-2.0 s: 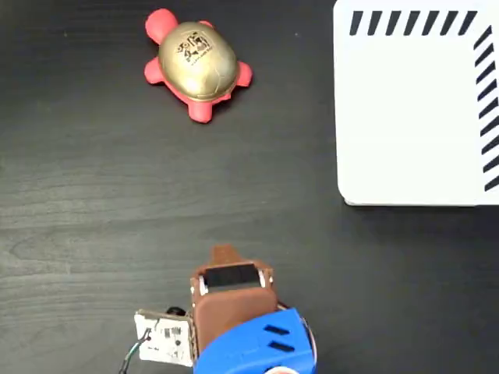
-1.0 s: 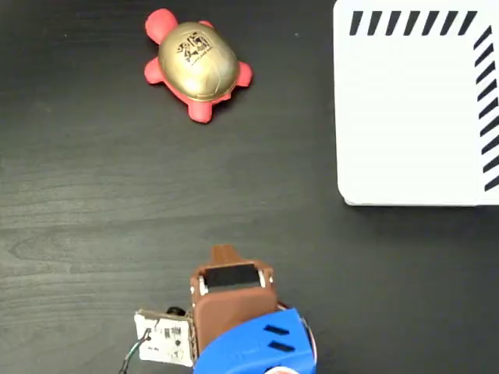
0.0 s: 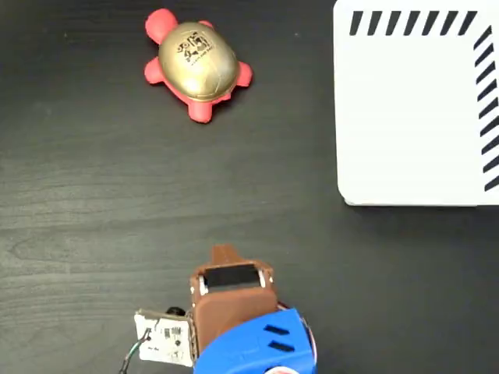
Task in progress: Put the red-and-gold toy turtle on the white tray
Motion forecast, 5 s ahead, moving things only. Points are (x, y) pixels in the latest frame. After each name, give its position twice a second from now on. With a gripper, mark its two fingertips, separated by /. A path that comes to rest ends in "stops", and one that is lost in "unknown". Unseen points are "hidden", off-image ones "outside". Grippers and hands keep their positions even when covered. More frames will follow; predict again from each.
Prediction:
robot gripper: (219, 248)/(228, 247) (207, 244)/(215, 243) (217, 201)/(227, 198) (187, 118)/(216, 99) (134, 75)/(202, 47) (108, 64)/(200, 34) (122, 74)/(213, 33) (133, 83)/(224, 35) (138, 91)/(228, 39) (142, 93)/(225, 42) (156, 86)/(217, 46)

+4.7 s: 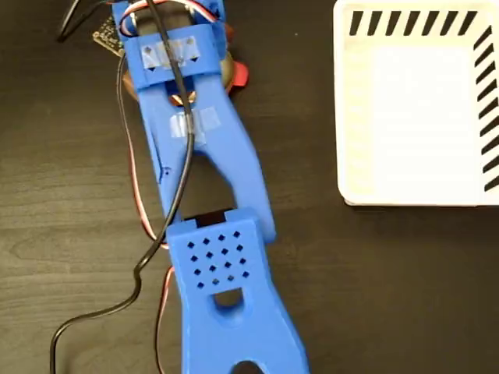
red-and-gold toy turtle: (193, 65) (189, 66) (184, 63) (191, 52) (291, 55) (390, 58) (417, 62) (425, 67) (433, 72) (423, 81) (414, 90)
robot gripper: (143, 93)/(223, 43) (159, 85)/(215, 47) (156, 82)/(212, 43) (163, 76)/(220, 32) (274, 84)/(317, 29) (386, 92)/(413, 26) (416, 100)/(438, 31) (425, 109)/(445, 37) (434, 117)/(451, 43) (428, 115)/(454, 41) (422, 113)/(456, 39)

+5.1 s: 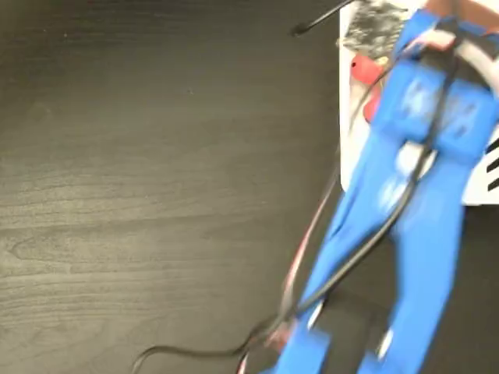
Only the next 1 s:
robot gripper: (421, 113)/(456, 39) (300, 136)/(321, 116) (232, 208)/(240, 207)

